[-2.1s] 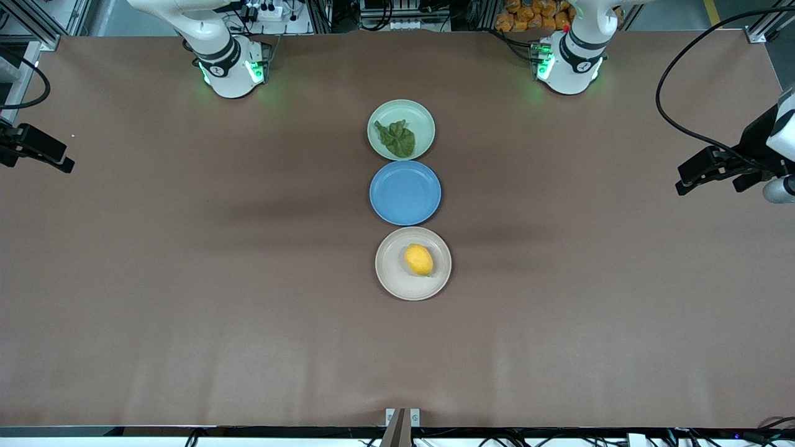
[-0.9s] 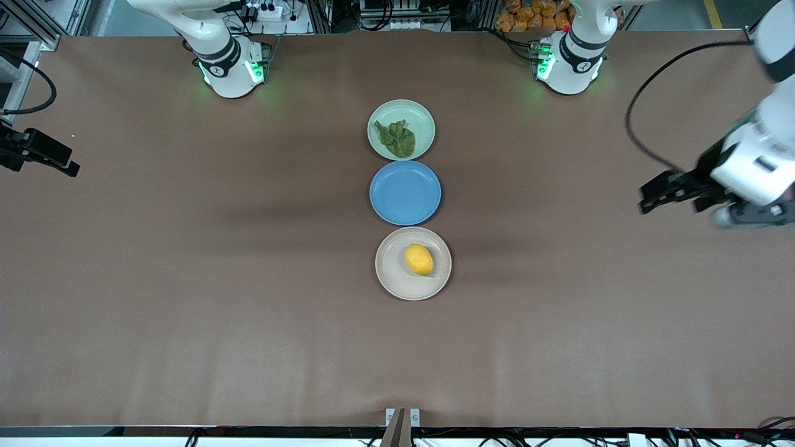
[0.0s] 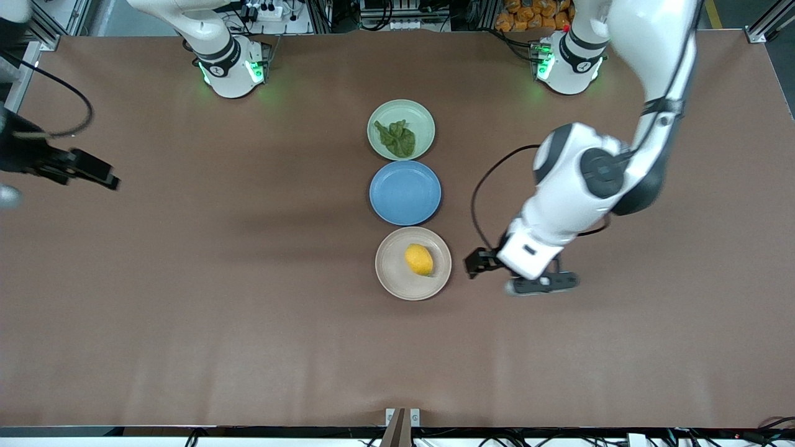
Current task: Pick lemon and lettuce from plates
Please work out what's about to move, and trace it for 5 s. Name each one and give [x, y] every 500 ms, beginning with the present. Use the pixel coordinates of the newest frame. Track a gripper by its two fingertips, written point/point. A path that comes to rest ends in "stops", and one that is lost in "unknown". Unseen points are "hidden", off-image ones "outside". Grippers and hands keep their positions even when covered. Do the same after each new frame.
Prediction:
yellow lemon: [419, 260] [419, 260] [419, 260] [419, 260] [419, 260] [419, 260] [424, 264] [467, 265] [547, 248] [599, 240] [581, 253]
robot's left gripper: [473, 275]/[511, 271] [433, 270]/[467, 267] [402, 263]/[434, 259] [405, 264]/[436, 260] [408, 265]/[438, 260] [402, 260]/[432, 256] [410, 265]/[431, 262] [443, 273]/[467, 266] [542, 245]/[569, 240] [583, 246]/[608, 239] [570, 256]/[592, 250]
robot's right gripper: [68, 179]/[114, 184] [183, 191]/[221, 204] [278, 182]/[315, 193] [338, 145]/[374, 154] [369, 134]/[401, 143] [379, 130]/[408, 138] [383, 127]/[411, 134] [383, 129]/[411, 136] [387, 134]/[409, 140] [394, 141]/[399, 142] [396, 144]/[398, 144]

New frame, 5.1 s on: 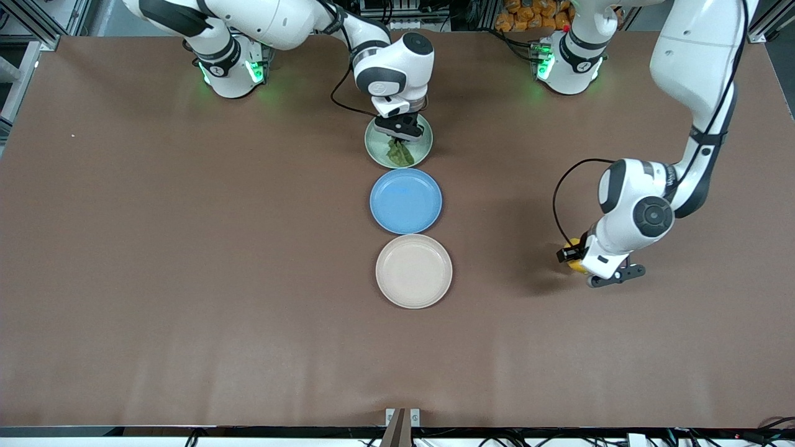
green lettuce leaf: [400, 149] [401, 140] [378, 146] [324, 177] [248, 213] [167, 225] [166, 238] [187, 253] [195, 258] stops
robot's left gripper: [565, 259]/[586, 253] [557, 262]/[578, 257] [562, 271]/[593, 262] [607, 266]/[643, 254] [645, 255]/[688, 243] [692, 230]/[740, 217] [709, 201]/[761, 189] [707, 196]/[759, 184] [710, 196]/[762, 183] stops
robot's right gripper: [396, 145]/[397, 145] [398, 131]/[399, 131] [375, 128]/[377, 129] [318, 158]/[320, 158] [240, 199]/[242, 199] [147, 211]/[149, 211] [151, 220]/[153, 220] [178, 241]/[179, 241] [187, 248]/[190, 248] [169, 244]/[195, 245] [145, 230]/[179, 232]

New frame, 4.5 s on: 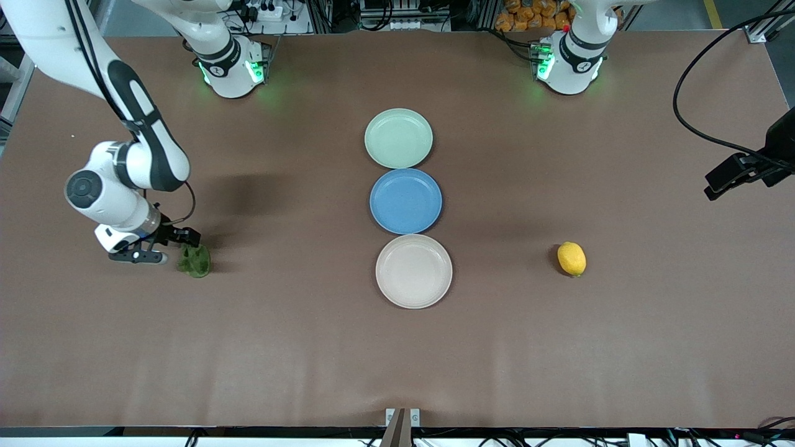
robot's left gripper: [711, 196]/[762, 183] [714, 194]/[766, 181] [717, 194]/[769, 180] [719, 193]/[771, 179] [719, 193]/[771, 179] [717, 192]/[770, 179] [699, 191]/[749, 181] [681, 184]/[732, 176] stops
robot's right gripper: [167, 243]/[194, 245] [144, 230]/[177, 232] [106, 213]/[146, 216] [60, 194]/[108, 196] [16, 179]/[70, 182] outside/[49, 176] stops

